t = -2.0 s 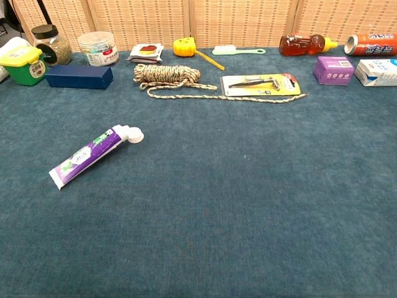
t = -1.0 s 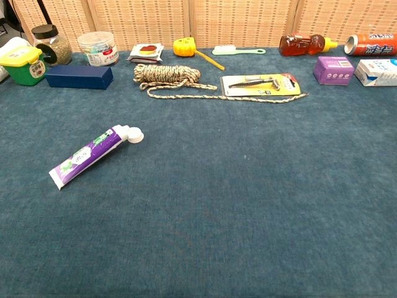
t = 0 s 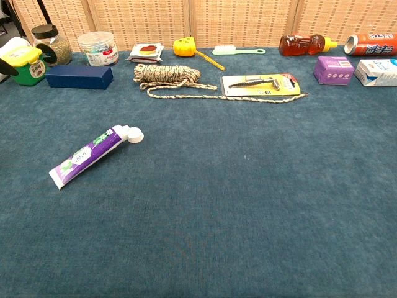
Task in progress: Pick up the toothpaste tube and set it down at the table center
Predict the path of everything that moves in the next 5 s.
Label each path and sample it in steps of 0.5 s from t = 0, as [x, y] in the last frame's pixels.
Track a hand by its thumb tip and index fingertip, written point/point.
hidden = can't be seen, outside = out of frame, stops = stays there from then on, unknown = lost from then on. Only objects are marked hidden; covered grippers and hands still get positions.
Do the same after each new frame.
purple toothpaste tube with white flip cap: [94, 152] [94, 152] [94, 152] [94, 152] [94, 152] [92, 148] [84, 136] [79, 132] [80, 131] [86, 131] [88, 138]
left robot hand: [0, 133]/[18, 74] [46, 141]/[77, 82] [86, 150]/[113, 94] [106, 156]/[131, 100] [113, 160]/[136, 106] [105, 158]/[127, 106] [84, 142]/[105, 91] [63, 137]/[83, 89] [74, 144]/[92, 106] [97, 146]/[114, 110] [98, 149]/[121, 114]

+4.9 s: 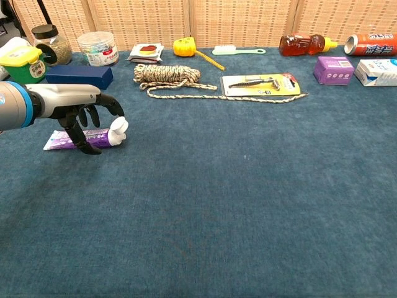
purple toothpaste tube with white flip cap: [88, 138] [88, 138] [88, 138] [88, 138] [88, 137] [85, 133] [78, 114] [78, 79] [98, 65] [123, 58] [145, 52]
left robot hand: [100, 152]/[123, 115] [92, 139]/[113, 112] [91, 145]/[109, 119] [99, 148]/[113, 123] [102, 147]/[112, 126] [102, 137]/[108, 122] [98, 116]/[104, 102] [100, 82]/[110, 68] [119, 70]/[136, 54] [145, 65]/[163, 51] [167, 61]/[184, 48]
right robot hand: outside outside outside outside outside outside outside outside outside [396, 121]/[363, 25] [374, 126]/[333, 32]

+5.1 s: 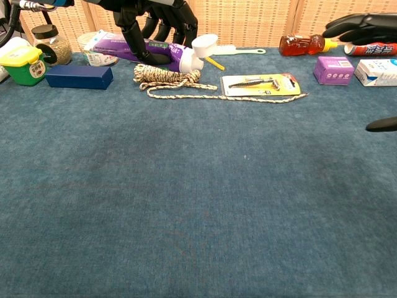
purple toothpaste tube with white flip cap: [149, 51] [163, 53] [171, 56] [176, 60] [179, 68] [184, 71] [182, 68] [182, 63] [184, 60] [167, 59] [162, 50]
left robot hand: [171, 60]/[188, 47] [182, 62]/[200, 51] [192, 66]/[210, 56] [196, 71]/[213, 61] [198, 79]/[215, 68] [205, 82]/[221, 72] [201, 79]/[217, 68] [200, 73]/[216, 61] [206, 69]/[221, 56] [187, 66]/[202, 53] [182, 56]/[197, 42]
right robot hand: [367, 128]/[323, 35] [339, 129]/[294, 38] [320, 132]/[273, 43] [299, 138]/[252, 54] [293, 136]/[248, 53] [283, 142]/[238, 60] [286, 147]/[242, 68] [282, 150]/[237, 72] [275, 151]/[235, 91] [295, 137]/[258, 48] [310, 100]/[278, 36]

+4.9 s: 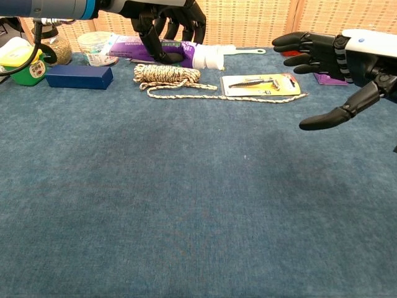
purple toothpaste tube with white flip cap: [163, 52] [159, 44] [169, 44] [187, 45] [203, 47] [219, 52] [229, 55] [221, 51] [218, 53] stops
left robot hand: [183, 58]/[198, 43] [179, 49]/[193, 35] [190, 50]/[204, 36] [208, 52]/[221, 36] [223, 54]/[236, 39] [240, 59]/[251, 43] [251, 61]/[261, 45] [243, 57]/[252, 41] [240, 59]/[250, 43] stops
right robot hand: [300, 125]/[272, 43] [354, 0]/[300, 7] [378, 0]/[313, 0] [375, 0]/[310, 0] [363, 0]/[299, 0] [350, 0]/[297, 0] [345, 0]/[300, 0] [319, 0]/[284, 0] [305, 0]/[274, 0] [297, 0]/[268, 0] [293, 0]/[265, 0]

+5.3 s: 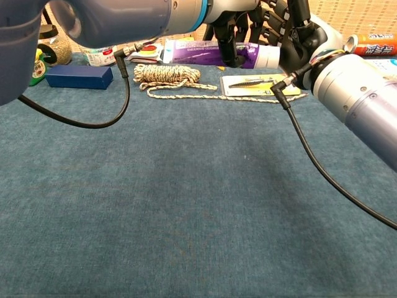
purple toothpaste tube with white flip cap: [221, 53] [223, 53] [223, 53] [223, 53] [226, 52] [230, 50] [230, 49] [224, 50] [201, 52] [178, 72] [166, 106]
left robot hand: [244, 60]/[254, 43] [246, 60]/[255, 43] [246, 59]/[255, 42] [247, 58]/[255, 42] [249, 56]/[257, 39] [253, 52]/[259, 35] [253, 52]/[259, 34] [247, 52]/[253, 34] [225, 54]/[233, 36] [201, 75]/[211, 59] [182, 107]/[194, 91]
right robot hand: [290, 0]/[263, 0] [290, 0]/[262, 0] [290, 0]/[262, 0] [290, 0]/[262, 0] [293, 0]/[266, 0] [298, 0]/[270, 0] [295, 0]/[268, 0] [295, 0]/[266, 0] [313, 0]/[279, 0] [342, 0]/[306, 0] [366, 0]/[324, 0]

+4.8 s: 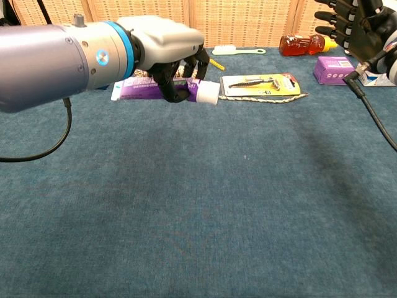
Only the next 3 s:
purple toothpaste tube with white flip cap: [166, 89] [164, 130] [166, 145] stops
left robot hand: [189, 94]/[199, 79] [172, 128]/[186, 109] [155, 124]/[187, 88] [94, 71]/[136, 42] [0, 68]/[15, 41] outside outside
right robot hand: [360, 0]/[319, 0] [375, 0]/[332, 0] [391, 0]/[342, 0] [393, 72]/[357, 0] [365, 58]/[394, 0] outside outside

